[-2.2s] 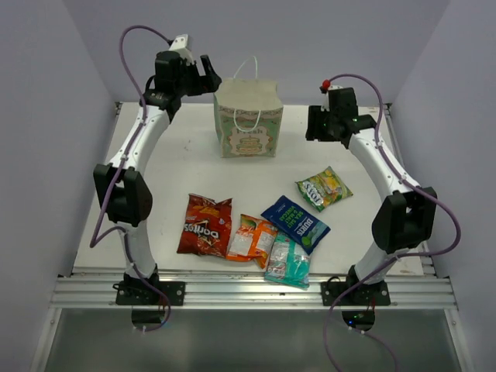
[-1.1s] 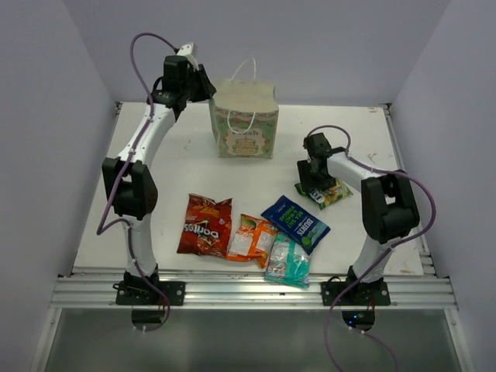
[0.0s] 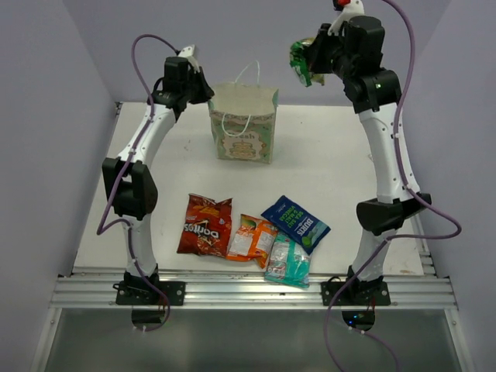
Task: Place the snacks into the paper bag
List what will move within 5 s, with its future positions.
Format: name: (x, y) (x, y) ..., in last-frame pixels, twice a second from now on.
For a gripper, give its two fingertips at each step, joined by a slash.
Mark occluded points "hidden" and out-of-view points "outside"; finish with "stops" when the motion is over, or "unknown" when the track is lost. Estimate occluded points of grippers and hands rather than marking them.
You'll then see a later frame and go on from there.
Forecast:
green printed paper bag: (243, 122) (246, 126) (246, 130) (245, 131) stops
green and yellow candy packet: (307, 62) (250, 85) hidden hidden hidden hidden hidden hidden hidden hidden hidden
red Doritos bag: (205, 226) (205, 226) (205, 226) (205, 226) (205, 224) (205, 222) (223, 179) (240, 98) (247, 100) (250, 104) (252, 119)
robot's left gripper: (214, 93)/(214, 93) (218, 96)/(218, 96) (218, 97)/(218, 97) (218, 98)/(218, 98) (217, 103)/(217, 103) stops
robot's right gripper: (303, 54)/(303, 54) (239, 93)/(239, 93) (239, 88)/(250, 87) (216, 209)/(225, 192) (212, 216)/(223, 196) (215, 218)/(216, 217) (205, 160)/(206, 157) (262, 70)/(265, 68) (262, 87)/(264, 86) (259, 103)/(286, 83) (261, 146)/(284, 129)

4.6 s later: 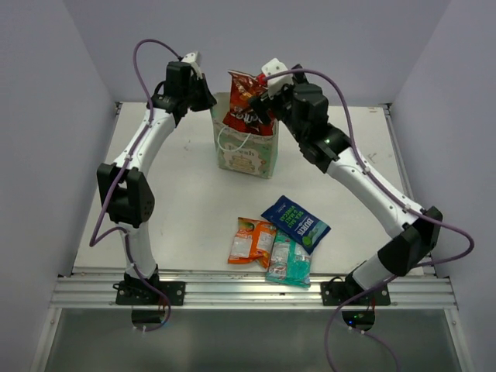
red Doritos bag: (250, 105) (252, 121) (253, 132) (253, 132) (253, 132) (253, 132) (252, 132) hidden hidden (254, 134) (254, 134)
blue Burts crisp bag: (296, 223) (296, 223) (296, 223) (290, 218) (302, 206) (288, 153) (255, 80) (237, 92) (234, 129) (235, 133) (236, 133)
robot's left gripper: (217, 102)/(217, 102) (217, 102)/(217, 102) (216, 103)/(216, 103) (216, 103)/(216, 103) (216, 103)/(216, 103) (217, 103)/(217, 103) (215, 106)/(215, 106) (214, 109)/(214, 109) (213, 111)/(213, 111) (212, 117)/(212, 117) (211, 119)/(211, 119)
robot's right gripper: (261, 99)/(288, 79) (260, 154)/(283, 137) (270, 204)/(290, 189) (261, 210)/(275, 198) (281, 206)/(281, 206) (299, 98)/(300, 98) (252, 42)/(252, 42) (232, 79)/(232, 79) (222, 111)/(248, 96) (249, 215)/(266, 197) (237, 244)/(251, 227)

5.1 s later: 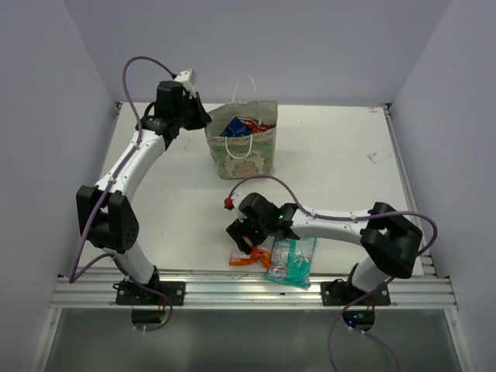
orange snack packet: (253, 245) (265, 236) (268, 133) (234, 127) (231, 125) (240, 139) (247, 144) stops
teal snack packet: (291, 257) (292, 257) (292, 257) (292, 257) (292, 257) (292, 257) (292, 257) (292, 259) (293, 266) (275, 217) (249, 122)
robot's right gripper: (239, 248)/(254, 231) (259, 238)/(259, 238) (272, 119)/(272, 119) (241, 108)/(241, 108) (235, 86)/(236, 86) (239, 132)/(252, 124) (269, 142)/(296, 129) (271, 242)/(293, 227) (280, 252)/(280, 252) (275, 207)/(275, 207) (249, 90)/(249, 89)

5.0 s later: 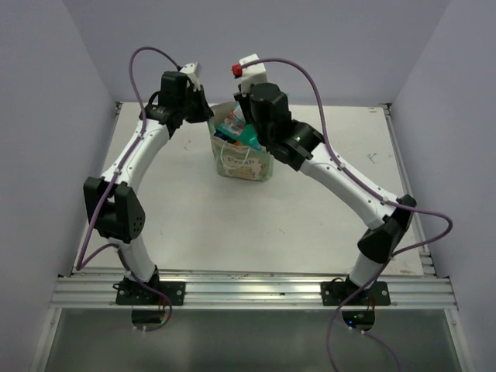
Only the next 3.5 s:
green printed paper bag: (245, 140) (245, 140) (245, 140) (245, 140) (245, 142) (247, 146) (252, 160) (253, 181)
blue Burts crisp bag: (235, 133) (235, 133) (234, 132) (233, 132) (234, 134) (235, 141) (238, 156) (239, 174)
teal snack packet: (250, 123) (243, 110) (248, 123) (252, 132) (252, 135) (253, 146) (256, 163) (261, 183)
robot's left gripper: (213, 114)/(213, 114) (215, 113)/(215, 113) (216, 114)/(216, 114) (216, 114)/(216, 114) (216, 114)/(216, 114) (213, 125)/(213, 125) (216, 143)/(216, 143) (216, 156)/(225, 155)
robot's right gripper: (250, 95)/(251, 95) (239, 88)/(240, 88) (234, 92)/(254, 84) (275, 107)/(291, 103) (283, 120)/(287, 119) (284, 121)/(284, 121) (288, 139)/(288, 139) (291, 165)/(300, 162)

